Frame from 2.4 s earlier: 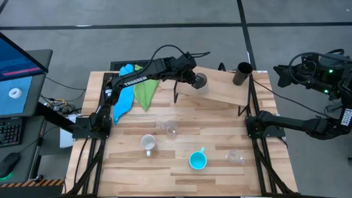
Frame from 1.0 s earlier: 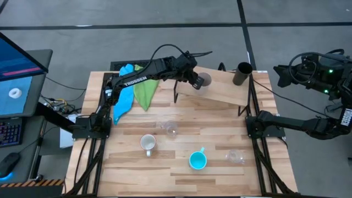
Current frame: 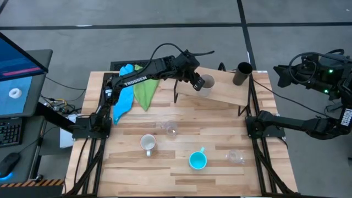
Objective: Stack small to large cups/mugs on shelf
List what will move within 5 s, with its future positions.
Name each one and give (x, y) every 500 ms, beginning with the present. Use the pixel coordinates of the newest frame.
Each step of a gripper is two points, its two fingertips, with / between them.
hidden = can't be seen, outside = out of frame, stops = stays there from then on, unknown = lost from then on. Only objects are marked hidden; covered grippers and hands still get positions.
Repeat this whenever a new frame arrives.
tall white cup: (206, 86) (207, 86) (207, 86) (207, 86) (207, 86) (207, 86) (207, 86) (208, 86) (218, 85) (234, 90) (235, 91)
robot's left gripper: (199, 76)/(201, 78) (202, 75)/(203, 77) (202, 71)/(207, 76) (189, 63)/(194, 69) (169, 63)/(174, 70) (153, 61)/(158, 69) (152, 61)/(157, 69) (152, 61)/(157, 69) (151, 59)/(156, 68) (152, 57)/(157, 65) (151, 55)/(157, 63)
robot's right gripper: (272, 67)/(277, 66) (272, 68)/(278, 66) (272, 68)/(278, 66) (249, 70)/(254, 67) (223, 76)/(228, 73) (209, 82)/(214, 78) (209, 81)/(214, 77) (210, 80)/(211, 80) (224, 80)/(225, 80) (241, 87)/(241, 87) (244, 86)/(245, 86)

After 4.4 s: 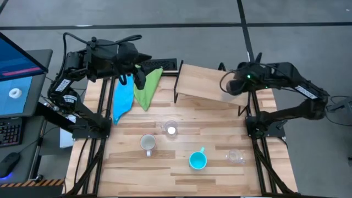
robot's right gripper: (239, 87)/(239, 87) (244, 86)/(244, 86) (244, 86)/(244, 86) (244, 88)/(245, 88) (246, 87)/(246, 87) (245, 88)/(246, 88) (244, 88)/(248, 88) (245, 86)/(249, 86) (246, 86)/(250, 86) stops

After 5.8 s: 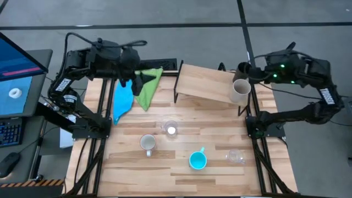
white patterned mug: (148, 143) (148, 143) (148, 143) (148, 143) (147, 142) (147, 141) (151, 139) (160, 139) (162, 126) (160, 114) (157, 102)
robot's left gripper: (152, 69)/(156, 77) (144, 110)/(148, 118) (138, 123)/(144, 130) (142, 129)/(148, 137) (141, 133)/(145, 138) (143, 134)/(143, 134) (145, 134)/(145, 134) (153, 133)/(153, 134) (154, 120)/(154, 120) (151, 103)/(151, 103) (151, 98)/(151, 99)
robot's right gripper: (246, 75)/(251, 74) (242, 83)/(246, 81) (239, 91)/(243, 88) (239, 93)/(243, 90) (239, 93)/(243, 90) (239, 94)/(242, 90) (236, 95)/(239, 91) (235, 95)/(238, 91) (234, 94)/(237, 90) (232, 91)/(236, 88) (231, 89)/(235, 87)

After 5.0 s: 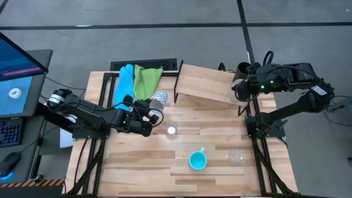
white patterned mug: (157, 102) (164, 109) (164, 109) (123, 122) (137, 113) (167, 97) (183, 94) (189, 87) (188, 85) (188, 82) (187, 80)
robot's left gripper: (151, 98)/(151, 99) (155, 104)/(155, 104) (156, 102)/(156, 102) (127, 104)/(127, 104) (110, 108)/(110, 108) (157, 89)/(157, 89) (179, 91)/(179, 91) (184, 81)/(184, 81) (184, 76)/(184, 76) (182, 73)/(182, 73) (181, 73)/(182, 74)

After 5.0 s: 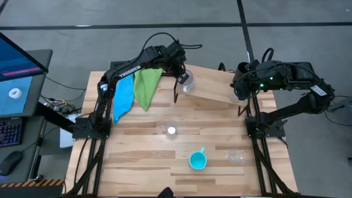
white patterned mug: (187, 80) (188, 79) (188, 78) (189, 77) (189, 77) (189, 77) (191, 76) (194, 75) (197, 74) (201, 73) (208, 72)
robot's left gripper: (181, 73)/(182, 74) (182, 70)/(185, 72) (183, 64)/(186, 67) (169, 83)/(169, 83) (178, 85)/(178, 85) (179, 82)/(179, 82) (184, 77)/(184, 77) (191, 77)/(191, 77) (189, 74)/(189, 74) (192, 74)/(192, 74) (199, 73)/(199, 73)

